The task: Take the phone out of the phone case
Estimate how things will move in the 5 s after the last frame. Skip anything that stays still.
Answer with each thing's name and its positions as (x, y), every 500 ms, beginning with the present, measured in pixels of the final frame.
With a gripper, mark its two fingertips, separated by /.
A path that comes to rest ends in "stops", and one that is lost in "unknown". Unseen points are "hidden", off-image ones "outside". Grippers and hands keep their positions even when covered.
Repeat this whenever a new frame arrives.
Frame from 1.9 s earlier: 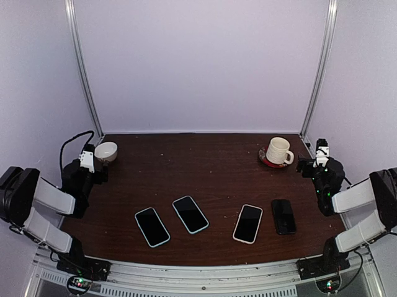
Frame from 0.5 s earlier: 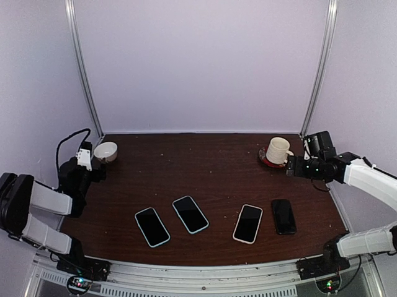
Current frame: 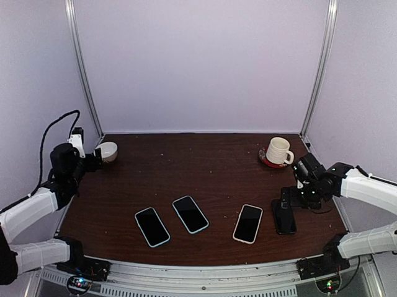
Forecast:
pink phone with black screen: (283, 217) (283, 217) (283, 217) (282, 217) (279, 208) (255, 185) (237, 191) (225, 199) (224, 205) (223, 206) (216, 203)
black phone case: (283, 217) (283, 217) (283, 217) (282, 217) (279, 208) (255, 185) (237, 191) (225, 199) (224, 205) (223, 206) (216, 203)
robot's left gripper: (76, 151)/(100, 150) (70, 160)/(92, 152) (77, 174)/(99, 171) (80, 178)/(101, 175) (90, 179)/(108, 177) (117, 173)/(126, 171) (153, 182)/(163, 181) (189, 181)/(200, 181) (203, 185)/(213, 185) (207, 193)/(211, 194) (203, 191)/(205, 192)
robot's right gripper: (281, 203)/(304, 204) (277, 217)/(301, 217) (274, 221)/(297, 221) (273, 220)/(292, 219) (270, 213)/(288, 210) (251, 195)/(266, 184) (232, 198)/(243, 178) (226, 212)/(233, 189) (224, 218)/(229, 194) (224, 219)/(229, 196) (224, 216)/(234, 186)

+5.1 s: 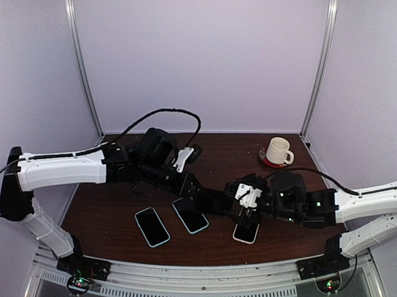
pink phone with black screen: (215, 203) (202, 186) (198, 182) (206, 178) (212, 175) (214, 176) (214, 179) (217, 198) (212, 213) (208, 213) (207, 212)
black phone case: (215, 203) (202, 186) (198, 182) (206, 178) (212, 175) (214, 176) (214, 179) (217, 198) (212, 213) (208, 213) (207, 212)
robot's left gripper: (201, 190)/(202, 191) (186, 173)/(187, 175) (174, 173)/(175, 176) (176, 166)/(176, 169) (180, 166)/(179, 169) (180, 164)/(179, 168) (179, 167)/(178, 171) (174, 178)/(168, 200) (182, 195)/(173, 217) (184, 208)/(178, 221) (183, 214)/(178, 225)
robot's right gripper: (225, 212)/(236, 182) (236, 195)/(254, 168) (240, 200)/(254, 173) (238, 205)/(245, 174) (235, 209)/(235, 183) (237, 192)/(237, 175) (234, 183)/(234, 180) (242, 200)/(242, 196) (232, 212)/(232, 208) (227, 210)/(227, 207) (227, 212)/(227, 209)

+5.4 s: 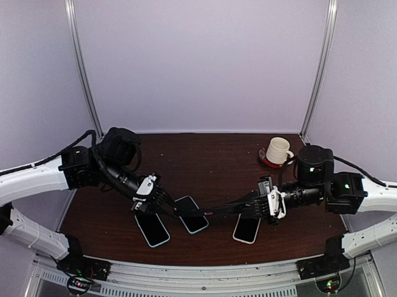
pink phone with black screen: (207, 212) (207, 216) (208, 220) (210, 208) (213, 197) (216, 181) (225, 142) (220, 124) (207, 125) (198, 133) (198, 132)
black phone case: (207, 212) (207, 216) (208, 220) (210, 208) (213, 196) (216, 180) (225, 142) (220, 124) (207, 125) (198, 133) (198, 132)
robot's left gripper: (182, 213)/(179, 218) (182, 219)/(179, 223) (178, 225)/(175, 228) (182, 220)/(179, 223) (184, 195)/(173, 215) (162, 158)/(169, 191) (176, 146)/(180, 164) (173, 135)/(171, 146) (166, 140)/(161, 148) (165, 142)/(160, 150) (170, 149)/(165, 156)
robot's right gripper: (227, 210)/(226, 207) (223, 213)/(222, 210) (219, 217)/(217, 214) (221, 215)/(219, 212) (230, 226)/(229, 223) (231, 184)/(232, 181) (249, 141)/(250, 140) (241, 127)/(241, 126) (230, 128)/(230, 128) (221, 136)/(221, 136) (221, 136)/(222, 135)

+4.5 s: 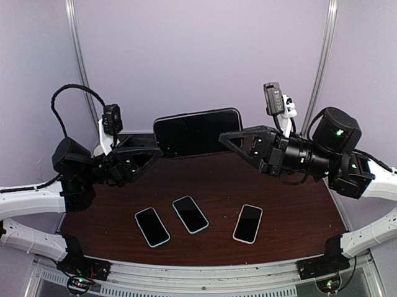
pink phone with black screen: (198, 133) (198, 132) (200, 131) (203, 134) (206, 131) (207, 132) (205, 130) (205, 123) (206, 119) (211, 124) (215, 126)
black phone case: (198, 133) (198, 132) (200, 131) (203, 134) (206, 131) (207, 132) (205, 130) (205, 123) (206, 119) (211, 124) (215, 126)
robot's left gripper: (165, 142)/(161, 150) (170, 150)/(165, 156) (167, 150)/(166, 152) (170, 151)/(169, 153) (169, 146)/(169, 146) (170, 140)/(164, 151) (172, 140)/(169, 147) (170, 132)/(167, 136) (172, 128)/(168, 137) (177, 135)/(173, 143) (182, 139)/(180, 143)
robot's right gripper: (221, 136)/(221, 136) (221, 136)/(222, 135) (223, 132)/(223, 132) (227, 139)/(226, 141) (228, 137)/(227, 139) (232, 138)/(232, 139) (229, 137)/(228, 138) (228, 129)/(227, 130) (228, 129)/(227, 131) (231, 130)/(230, 131) (237, 132)/(236, 133)

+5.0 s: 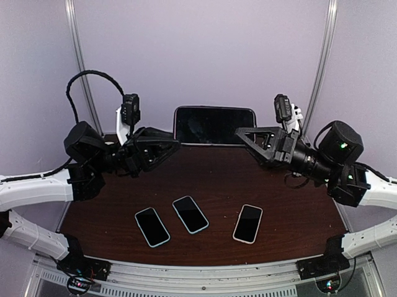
pink phone with black screen: (215, 126) (214, 123) (214, 127) (215, 133) (213, 127) (205, 116) (202, 110) (192, 144) (202, 151) (224, 171) (214, 200)
black phone case: (215, 126) (214, 123) (214, 127) (215, 133) (213, 127) (205, 116) (202, 111) (192, 144) (202, 151) (223, 169) (213, 199)
robot's left gripper: (182, 138)/(180, 143) (182, 133)/(180, 137) (182, 135)/(177, 145) (183, 142)/(182, 145) (180, 135)/(178, 138) (173, 124)/(169, 128) (167, 119)/(164, 124) (187, 141)/(184, 147) (169, 146)/(168, 162) (156, 167)/(153, 196) (168, 188)/(163, 214)
robot's right gripper: (236, 132)/(236, 134) (235, 132)/(234, 134) (236, 137)/(236, 138) (236, 138)/(236, 139) (233, 134)/(232, 135) (227, 126)/(226, 127) (223, 121)/(221, 122) (213, 148)/(212, 149) (224, 149)/(224, 149) (246, 172)/(246, 169) (230, 195)/(229, 192)

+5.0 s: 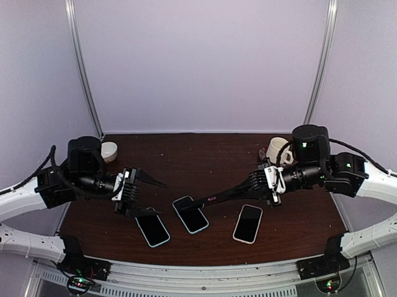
pink phone with black screen: (214, 200) (208, 202) (207, 201) (205, 200) (204, 201) (202, 206) (206, 214) (203, 202) (215, 185) (206, 179) (196, 173)
black phone case: (213, 199) (207, 200) (206, 200) (205, 199) (204, 200) (201, 204) (202, 209) (201, 199) (213, 182) (205, 176) (196, 170)
robot's left gripper: (167, 187)/(161, 214) (174, 189)/(170, 211) (176, 190)/(172, 213) (178, 192)/(173, 216) (178, 194)/(174, 213) (178, 196)/(175, 213) (177, 193)/(175, 208) (175, 187)/(172, 203) (157, 158)/(159, 172) (156, 173)/(157, 187) (158, 170)/(158, 185)
robot's right gripper: (231, 195)/(230, 192) (223, 197)/(222, 194) (222, 198)/(221, 195) (220, 195)/(219, 192) (220, 197)/(219, 194) (218, 200)/(217, 196) (218, 212)/(217, 209) (215, 200)/(214, 197) (228, 184)/(228, 181) (227, 173)/(227, 169) (218, 170)/(218, 167)

